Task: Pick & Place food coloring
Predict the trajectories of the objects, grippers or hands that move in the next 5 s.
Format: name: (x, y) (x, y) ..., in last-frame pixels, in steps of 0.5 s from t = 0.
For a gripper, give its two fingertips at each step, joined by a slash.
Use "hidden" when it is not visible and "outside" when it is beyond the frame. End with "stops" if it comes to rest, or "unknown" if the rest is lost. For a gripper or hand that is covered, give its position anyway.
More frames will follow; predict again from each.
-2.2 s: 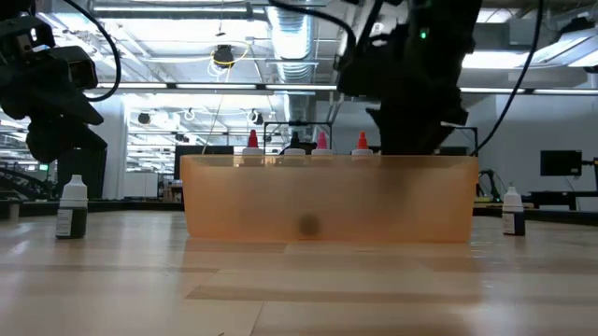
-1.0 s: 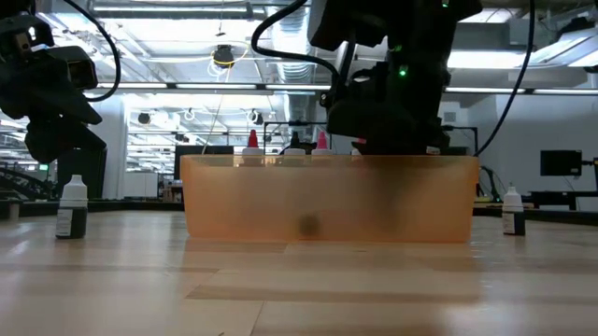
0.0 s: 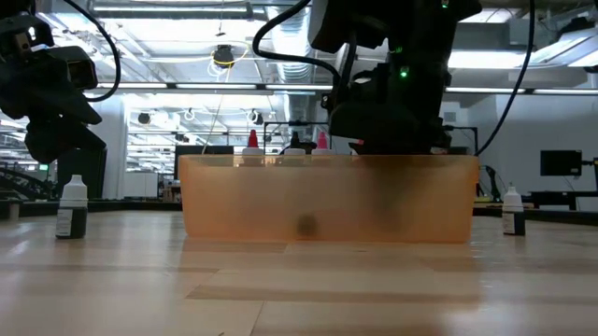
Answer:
robot's left gripper: (104, 146)/(99, 124) (104, 146)/(99, 124) (104, 146)/(99, 123) (105, 146)/(99, 124) (104, 146)/(99, 124) (106, 142)/(101, 119) (107, 142)/(102, 118) (119, 124)/(111, 99) (127, 87)/(111, 56) (110, 91)/(89, 56) (109, 95)/(88, 63)
robot's right gripper: (379, 221)/(395, 214) (384, 214)/(397, 209) (371, 112)/(386, 122) (449, 91)/(462, 97) (478, 91)/(486, 93) (491, 79)/(495, 78) (483, 41)/(486, 45) (468, 81)/(471, 85) (459, 94)/(460, 96) (461, 97)/(461, 97) (465, 84)/(465, 84)

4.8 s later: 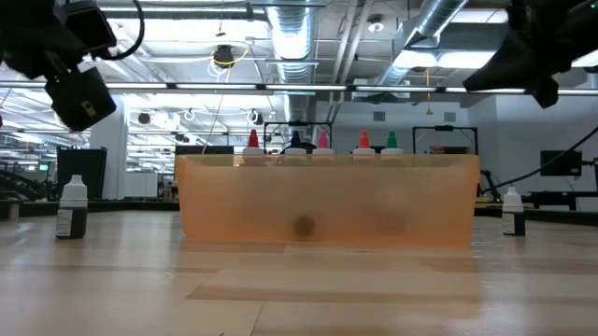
robot's left gripper: (105, 90)/(83, 54) (113, 97)/(93, 67) (110, 114)/(90, 88) (105, 149)/(87, 129) (106, 158)/(87, 137) (89, 147)/(64, 120) (74, 188)/(39, 172) (84, 216)/(50, 206) (89, 235)/(56, 228) (93, 233)/(61, 226) (75, 231)/(64, 228)
robot's right gripper: (463, 88)/(463, 88) (476, 96)/(476, 96) (490, 63)/(490, 64) (488, 68)/(488, 68) (486, 72)/(486, 72) stops

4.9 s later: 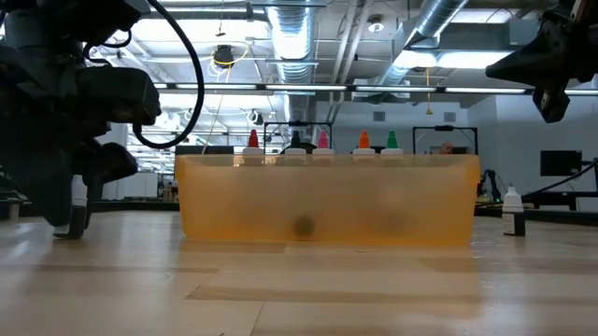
small white-capped food coloring bottle: (72, 207) (70, 190) (131, 112) (201, 77) (243, 124) (256, 170) hidden hidden hidden hidden hidden
robot's left gripper: (83, 232)/(66, 227) (68, 228)/(55, 224) (144, 126)/(133, 119) (219, 89)/(214, 84) (249, 146)/(247, 144) (265, 194)/(263, 196) (260, 200)/(258, 202) (262, 199)/(257, 202) (258, 185)/(251, 189) (229, 133)/(222, 127) (179, 120)/(172, 111)
robot's right gripper: (486, 72)/(486, 73) (486, 73)/(486, 73) (486, 74)/(486, 74) (486, 74)/(486, 74) (487, 81)/(487, 81) (488, 86)/(488, 86) (488, 87)/(488, 87) (488, 87)/(488, 87) (488, 88)/(488, 88) (489, 92)/(489, 92) (489, 93)/(489, 93)

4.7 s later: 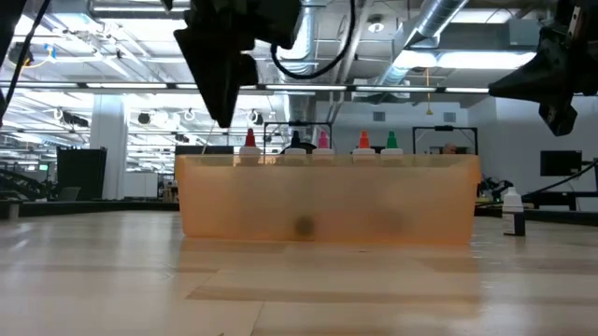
robot's left gripper: (222, 128)/(215, 121) (137, 106)/(131, 94) (41, 113)/(35, 101) outside outside outside outside outside outside outside outside

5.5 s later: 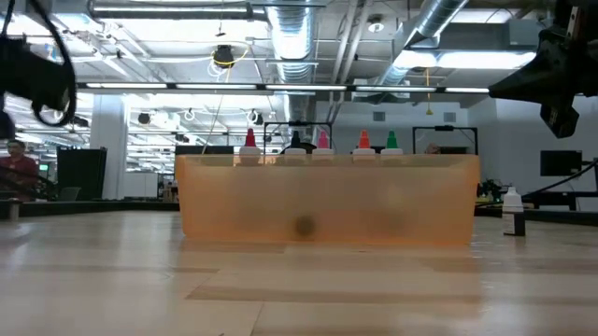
small white-capped food coloring bottle: hidden hidden (66, 96) (164, 51) (236, 77) (251, 140) hidden hidden hidden hidden hidden
robot's left gripper: outside (39, 136)/(25, 132) (49, 127)/(36, 120) (185, 53)/(180, 44) (240, 84)/(237, 79) (259, 164)/(255, 165) (261, 175)/(257, 176) (270, 183)/(269, 184) (266, 199)/(264, 201) (255, 219)/(251, 224) (257, 217)/(253, 223)

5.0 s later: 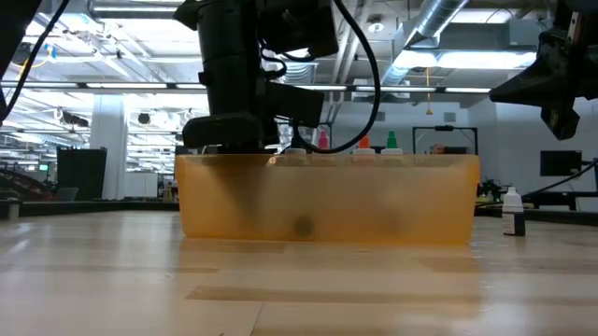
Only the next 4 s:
robot's left gripper: (257, 217)/(253, 223) (259, 213)/(253, 223) (278, 158)/(274, 161) (276, 120)/(270, 115) (282, 49)/(282, 36) (217, 65)/(216, 45) (168, 69)/(163, 45) (157, 93)/(149, 67) (156, 103)/(147, 77)
robot's right gripper: (490, 98)/(490, 98) (490, 98)/(490, 98) (490, 98)/(490, 98) (489, 95)/(489, 96) (489, 93)/(489, 93) (489, 93)/(489, 93) (485, 73)/(485, 73) (479, 8)/(479, 8) outside

